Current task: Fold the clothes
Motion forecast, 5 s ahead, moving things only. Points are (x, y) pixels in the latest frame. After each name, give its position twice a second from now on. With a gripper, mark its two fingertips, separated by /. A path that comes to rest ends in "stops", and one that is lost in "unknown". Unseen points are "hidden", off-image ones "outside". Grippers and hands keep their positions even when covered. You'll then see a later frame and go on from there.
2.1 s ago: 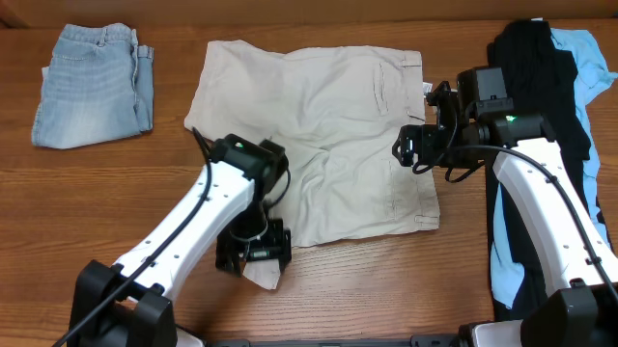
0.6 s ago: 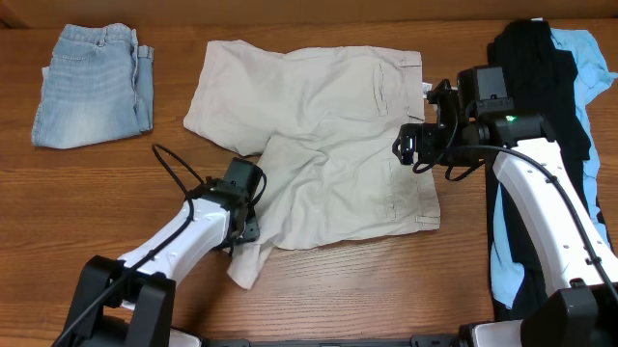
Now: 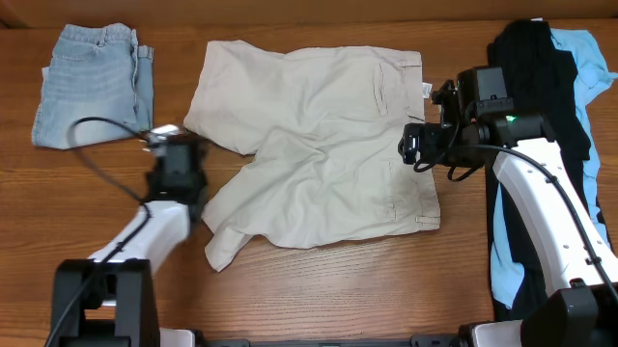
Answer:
beige shorts: (320, 145) (320, 145) (320, 145) (313, 145) (301, 144) (293, 142) (285, 139) (283, 140) (285, 142) (297, 146) (297, 146)
robot's left gripper: (166, 168)/(173, 166) (194, 193)/(220, 184) (205, 197)/(226, 191) (212, 193)/(212, 193) (160, 112)/(160, 112) (155, 143)/(202, 135) (185, 218)/(231, 201) (184, 224)/(230, 204) (184, 225)/(230, 206) (189, 238)/(233, 209) (185, 320)/(204, 269)
robot's right gripper: (400, 149)/(444, 152) (402, 153)/(447, 159) (403, 153)/(448, 160) (403, 153)/(448, 160) (403, 148)/(447, 155) (401, 156)/(438, 164) (373, 219)/(411, 227) (370, 232)/(389, 235) (389, 229)/(407, 234) (404, 162)/(452, 178) (409, 178)/(458, 194)

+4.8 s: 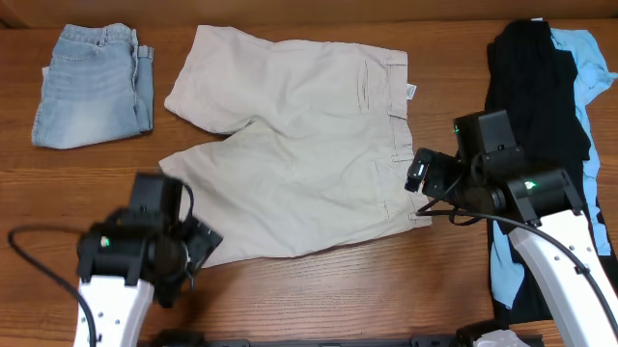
beige shorts: (297, 146) (297, 146) (297, 146) (297, 146) (300, 146) (304, 146) (307, 147) (314, 156) (306, 147) (304, 139) (306, 134)
robot's left gripper: (180, 286)/(209, 245) (197, 314)/(205, 265) (192, 293)/(194, 247) (188, 253)/(190, 235) (194, 250)/(195, 250) (202, 233)/(202, 233) (199, 237)/(199, 236) (165, 199)/(165, 199) (163, 144)/(164, 144) (189, 91)/(190, 91) (176, 97)/(215, 74)
robot's right gripper: (410, 173)/(460, 189) (408, 182)/(456, 198) (405, 179)/(452, 192) (408, 177)/(448, 188) (414, 196)/(429, 201) (398, 221)/(426, 234) (424, 227)/(425, 228) (451, 214)/(453, 215) (442, 176)/(444, 177) (421, 108)/(423, 109) (403, 92)/(442, 108)

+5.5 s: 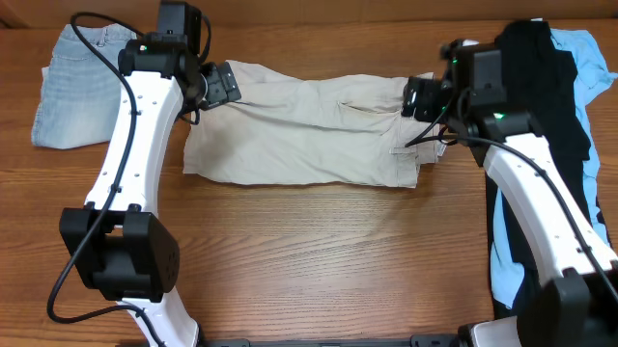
beige shorts: (307, 129) (307, 129) (307, 129) (307, 129) (307, 128) (307, 132) (306, 143) (305, 154) (306, 163) stops
robot's left gripper: (185, 111)/(231, 94) (257, 136)/(263, 136) (270, 115)/(274, 115) (272, 103)/(275, 103) (265, 90)/(272, 91) (228, 111)/(273, 112) (237, 138)/(277, 140) (234, 174)/(268, 174) (219, 152)/(267, 149) (178, 145)/(229, 131) (163, 159)/(209, 150)
robot's right gripper: (404, 95)/(445, 99) (400, 133)/(400, 133) (383, 149)/(384, 149) (384, 150)/(384, 150) (385, 141)/(388, 141) (386, 146)/(392, 146) (378, 156)/(402, 156) (376, 182)/(402, 183) (373, 165)/(407, 165) (416, 146)/(457, 149) (403, 147)/(442, 148)

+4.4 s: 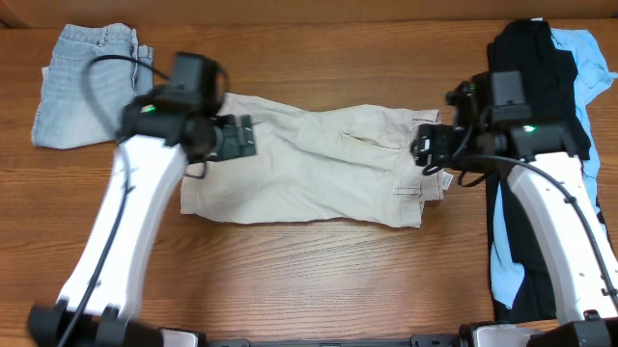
beige shorts: (306, 163) (306, 163) (306, 163) (306, 163) (306, 163) (306, 163) (305, 163) (314, 163) (360, 168) (323, 164) (314, 166)
robot's left gripper: (195, 151)/(246, 140) (164, 155)/(211, 144) (181, 163)/(213, 160) (217, 152)/(217, 152) (217, 162)/(217, 162) (211, 165)/(211, 165) (211, 165)/(211, 165) (214, 166)/(214, 166) (287, 180)/(287, 180) (291, 177)/(291, 177) (232, 167)/(243, 165)
robot's right gripper: (412, 149)/(453, 154) (404, 147)/(442, 148) (405, 146)/(443, 147) (405, 148)/(442, 151) (417, 147)/(455, 152) (413, 147)/(451, 152) (411, 155)/(439, 161) (420, 152)/(421, 152) (444, 133)/(445, 133) (320, 126)/(322, 126) (314, 129)/(315, 129)

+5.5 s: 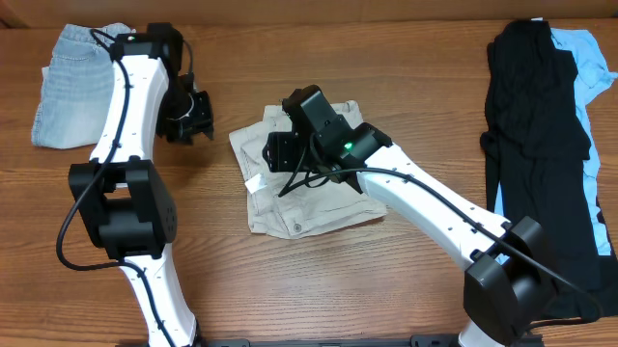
beige shorts: (312, 170) (312, 170) (312, 170) (312, 170) (312, 170) (310, 168) (290, 155) (270, 141) (187, 99) (161, 86) (159, 85)
robot's left gripper: (196, 142)/(214, 137) (218, 161)/(242, 155) (231, 151)/(273, 146) (240, 184)/(279, 177) (235, 181)/(276, 172) (250, 178)/(284, 173) (275, 175)/(277, 175) (250, 155)/(252, 155) (151, 45)/(152, 44) (131, 37)/(133, 36) (118, 21)/(120, 20)
robot's right gripper: (268, 154)/(291, 154) (363, 124)/(403, 134) (381, 125)/(425, 136) (387, 134)/(434, 141) (387, 136)/(435, 142) (388, 135)/(435, 141) (388, 133)/(435, 139) (388, 131)/(435, 138) (387, 130)/(434, 136) (387, 128)/(434, 134) (386, 124)/(433, 130)

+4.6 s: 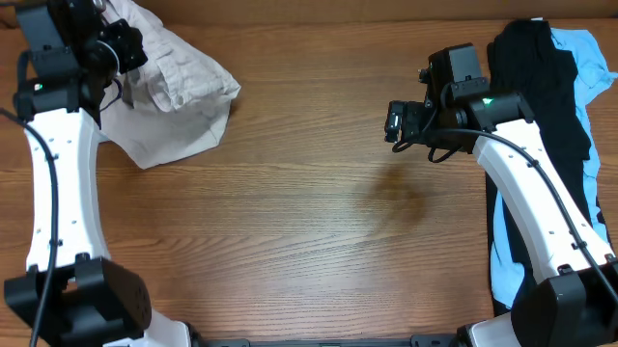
beige shorts: (162, 87) (157, 84) (161, 107) (161, 112) (158, 111) (153, 110) (150, 109) (137, 100) (123, 88) (116, 73) (64, 50)
robot's left gripper: (133, 35)/(135, 34) (126, 38)/(127, 37) (120, 141)/(134, 134) (126, 153)/(146, 142) (142, 117)/(188, 108) (168, 136)/(213, 141) (170, 145)/(197, 149) (164, 145)/(165, 145) (128, 68)/(130, 68) (111, 56)/(113, 55) (7, 21)/(9, 20)

